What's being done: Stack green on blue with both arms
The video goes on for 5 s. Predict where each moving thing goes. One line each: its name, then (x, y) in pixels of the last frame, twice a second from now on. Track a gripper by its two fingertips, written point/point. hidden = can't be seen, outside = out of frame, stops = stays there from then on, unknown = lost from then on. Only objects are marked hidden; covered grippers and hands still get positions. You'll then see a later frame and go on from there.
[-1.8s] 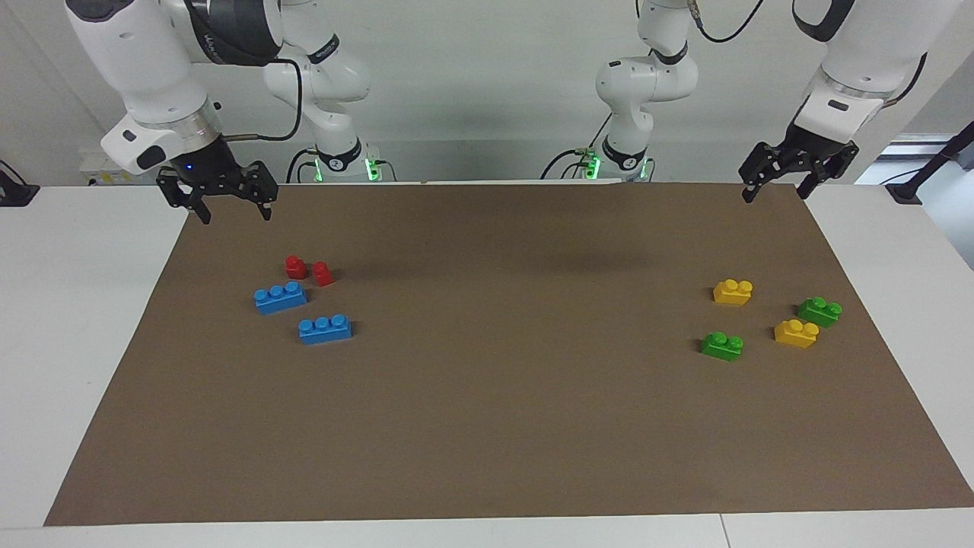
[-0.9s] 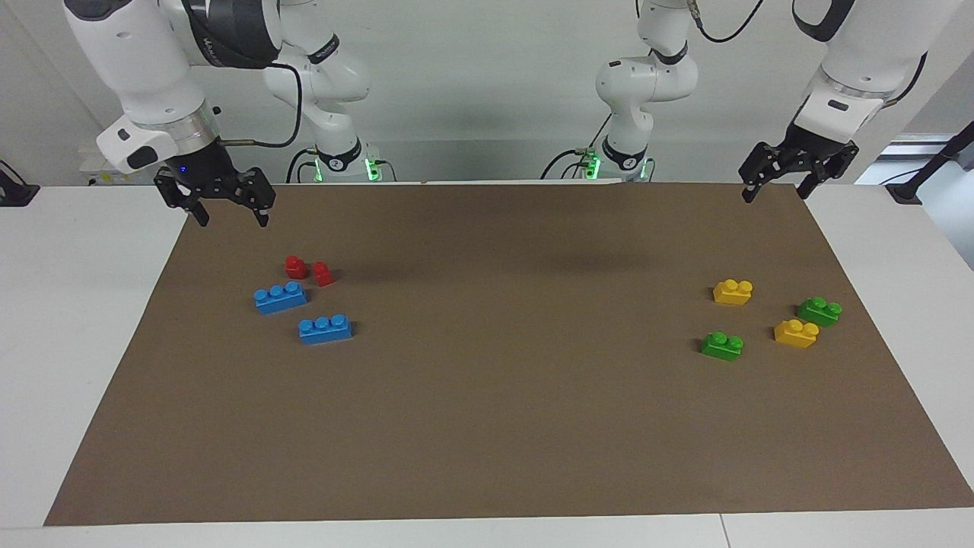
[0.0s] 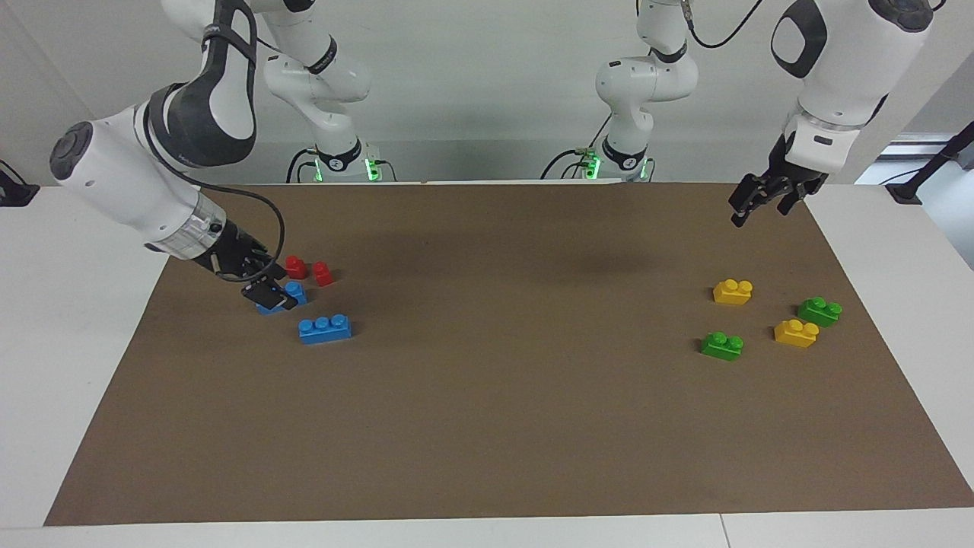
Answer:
blue toy brick: (324, 329) (324, 329) (324, 329) (324, 329) (324, 329) (324, 329) (324, 329) (323, 327) (344, 317) (456, 305) (517, 298)
green toy brick: (721, 346) (721, 346) (721, 346) (721, 346) (721, 346) (721, 346) (723, 348) (722, 339) (706, 307) (688, 294) (647, 285)
robot's left gripper: (740, 222)/(783, 210) (739, 266)/(763, 242) (733, 317)/(742, 284) (742, 351)/(737, 314) (741, 367)/(734, 330) (736, 367)/(729, 333) (732, 359)/(729, 346) (736, 356)/(734, 342) (718, 318)/(717, 304) (702, 304)/(700, 290) (659, 296)/(655, 281)
robot's right gripper: (284, 277)/(294, 304) (286, 296)/(289, 328) (299, 308)/(304, 342) (307, 312)/(313, 345) (311, 315)/(315, 347) (313, 317)/(316, 350) (307, 321)/(308, 349) (308, 329)/(309, 342) (319, 318)/(319, 333) (435, 301)/(435, 317) (497, 293)/(497, 307)

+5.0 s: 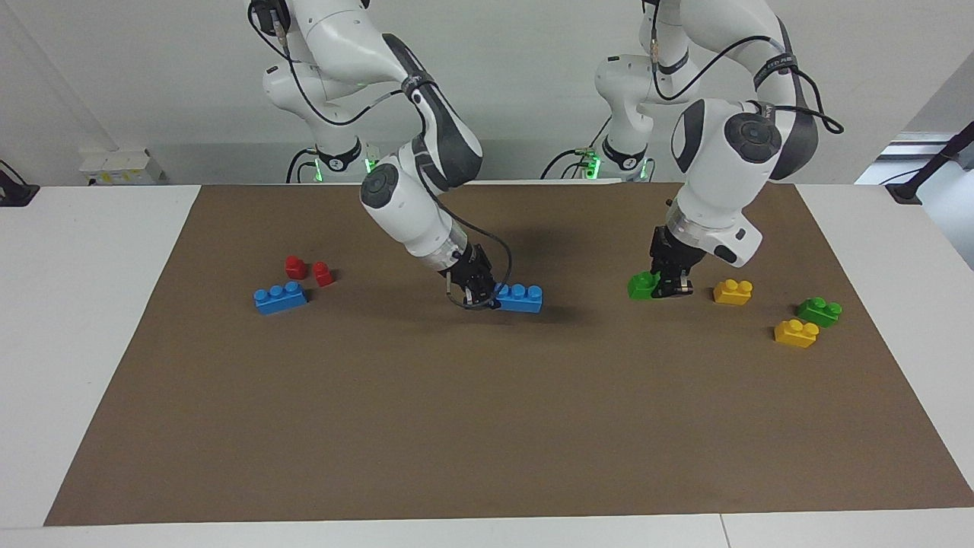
green toy brick: (647, 285) (591, 280) (548, 279) (537, 284) (528, 290) stops
robot's left gripper: (659, 296)/(655, 281) (602, 290)/(598, 276) (558, 289)/(554, 276) (539, 291)/(535, 279) (534, 297)/(530, 286) (537, 301)/(533, 290) (538, 305)/(534, 293) (557, 309)/(549, 278) (601, 299)/(591, 268) (675, 309)/(672, 275) (729, 304)/(751, 277)
robot's right gripper: (497, 293)/(497, 307) (502, 294)/(504, 306) (498, 305)/(500, 317) (502, 305)/(504, 316) (502, 305)/(504, 317) (502, 305)/(503, 317) (497, 306)/(499, 321) (454, 310)/(455, 344) (344, 315)/(353, 348) (273, 284)/(302, 305) (237, 205)/(282, 213)

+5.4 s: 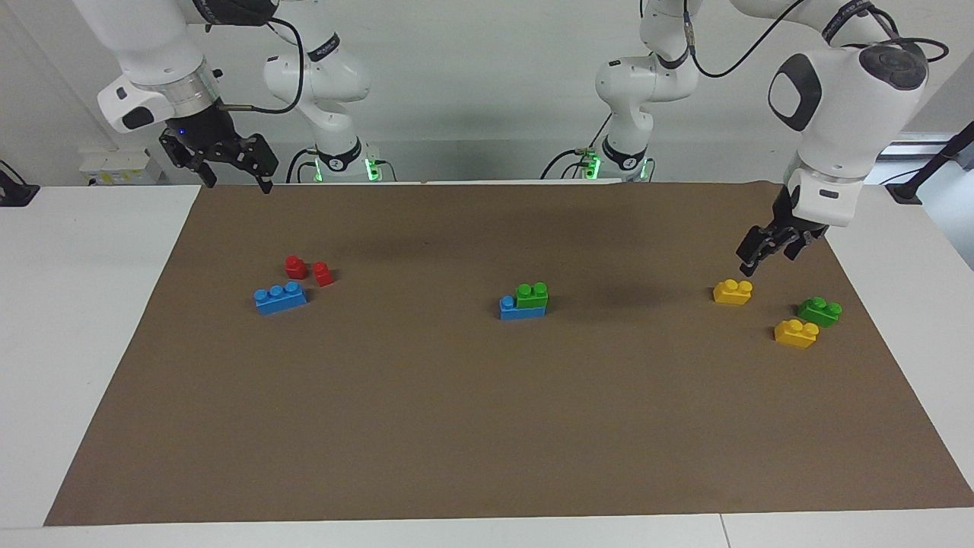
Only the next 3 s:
robot's left gripper: (750, 270)/(791, 255) (745, 230)/(794, 222) stops

